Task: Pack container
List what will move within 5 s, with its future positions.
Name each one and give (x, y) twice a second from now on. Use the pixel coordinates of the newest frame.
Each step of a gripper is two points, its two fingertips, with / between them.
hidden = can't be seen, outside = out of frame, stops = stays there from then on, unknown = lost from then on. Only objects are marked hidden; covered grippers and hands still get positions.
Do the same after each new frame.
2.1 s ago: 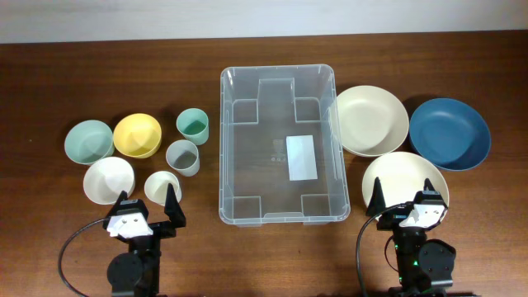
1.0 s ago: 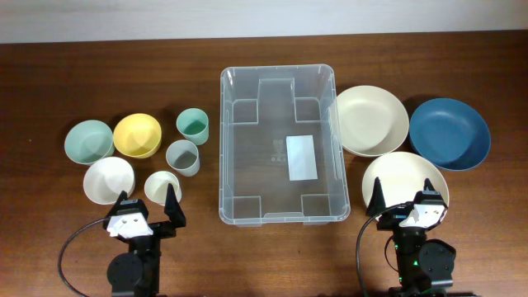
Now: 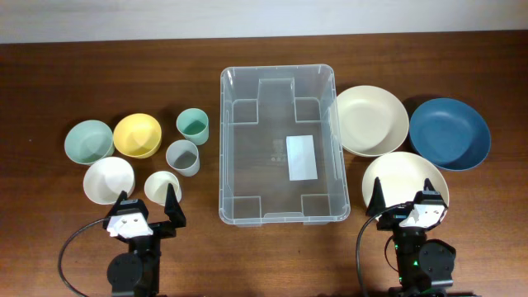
large blue bowl: (450, 134) (450, 134) (450, 134) (450, 134) (450, 134) (450, 134) (450, 134) (448, 134) (455, 125) (446, 99) (310, 68)
robot's right gripper: (378, 179)/(423, 181) (395, 174)/(440, 184) (476, 136)/(526, 165) outside (517, 119)/outside (479, 142)/(506, 164) (469, 142)/(495, 154) (460, 144)/(482, 153) (477, 153)/(477, 153) (523, 91)/(523, 91) (339, 50)/(339, 50)

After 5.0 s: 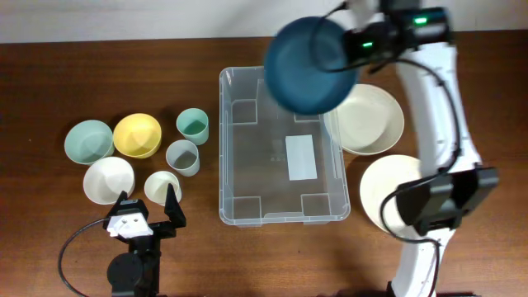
large blue bowl: (311, 66) (289, 102) (276, 132) (274, 138) (274, 138) (270, 138) (270, 138) (270, 138) hidden hidden hidden
large cream bowl: (365, 119) (365, 119) (365, 119) (365, 120) (365, 120) (376, 93) (351, 72) (270, 135) stops
large cream bowl: (403, 196) (403, 196) (403, 196) (403, 196) (403, 196) (410, 205) stops
robot's right gripper: (347, 47)/(347, 47) (314, 88)/(314, 88) (311, 72)/(329, 63) (420, 97)/(450, 101) (385, 135)/(401, 137) (434, 94)/(434, 94) (356, 51)/(356, 51) (303, 104)/(324, 90) (388, 76)/(423, 72) (479, 72)/(525, 82) (460, 193)/(502, 216)

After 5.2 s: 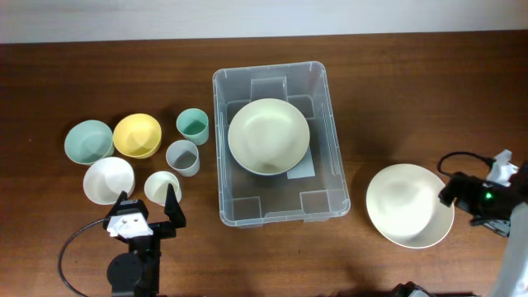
large cream bowl: (410, 205) (410, 205) (407, 196) (403, 187) (447, 105) (306, 87) (267, 136) stops
robot's right gripper: (441, 194)/(479, 217) (423, 194)/(449, 218) (432, 200)/(439, 208) (439, 199)/(439, 199) (491, 107)/(491, 107) (343, 71)/(343, 71) (312, 82)/(342, 68) (460, 63)/(507, 67) (501, 84)/outside stops

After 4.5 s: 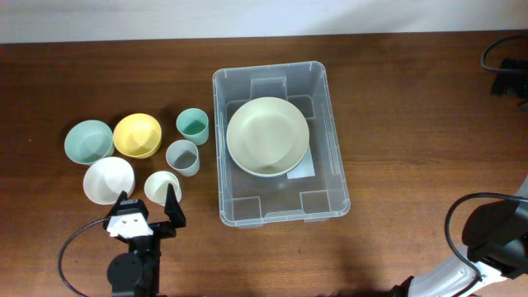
small green bowl: (89, 142) hidden hidden hidden (89, 142) (89, 142) (89, 142) (89, 142) (88, 143) (86, 145) (123, 96)
robot's left gripper: (125, 192)/(169, 185) (121, 193)/(165, 184) (97, 195)/(148, 180) (74, 132)/(121, 107) (40, 170)/(61, 131) (64, 172)/(81, 145) (69, 164)/(78, 150) (69, 164)/(76, 153) (68, 165)/(72, 157) (69, 163)/(71, 160) (7, 107)/(7, 107)

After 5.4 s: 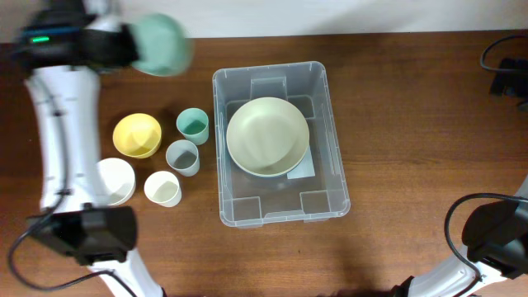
small green bowl: (161, 45) (247, 110) (314, 164) (311, 175) (308, 187) stops
small yellow bowl: (137, 136) (137, 136) (137, 136) (137, 136) (137, 136) (137, 136) (137, 136) (139, 135) (147, 121) (161, 85) (225, 116)
robot's left gripper: (141, 51)/(141, 51) (276, 112)/(276, 112) (306, 152)/(306, 152) (302, 153)/(304, 155) (276, 116)/(291, 125) (126, 88)/(156, 82) (82, 123)/(112, 114) (112, 135)/(136, 130) (125, 127)/(125, 127) (167, 79)/(167, 79) (283, 126)/(283, 126)

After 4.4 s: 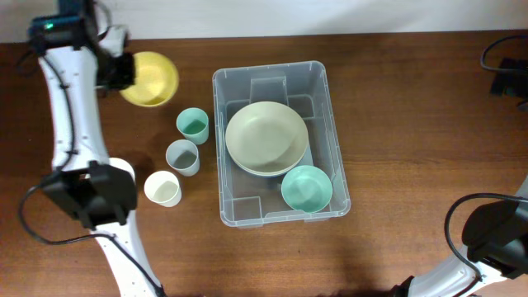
small yellow bowl: (148, 79) (212, 110) (276, 140) (325, 167) (314, 180) (307, 188) stops
robot's left gripper: (135, 81)/(135, 81) (270, 119)/(270, 119) (301, 138)/(301, 138) (311, 156)/(311, 156) (296, 145)/(322, 167) (222, 110)/(256, 119) (106, 97)/(145, 86) (27, 168)/(82, 133) (80, 193)/(113, 161) (87, 221)/(110, 185) (97, 209)/(110, 186)

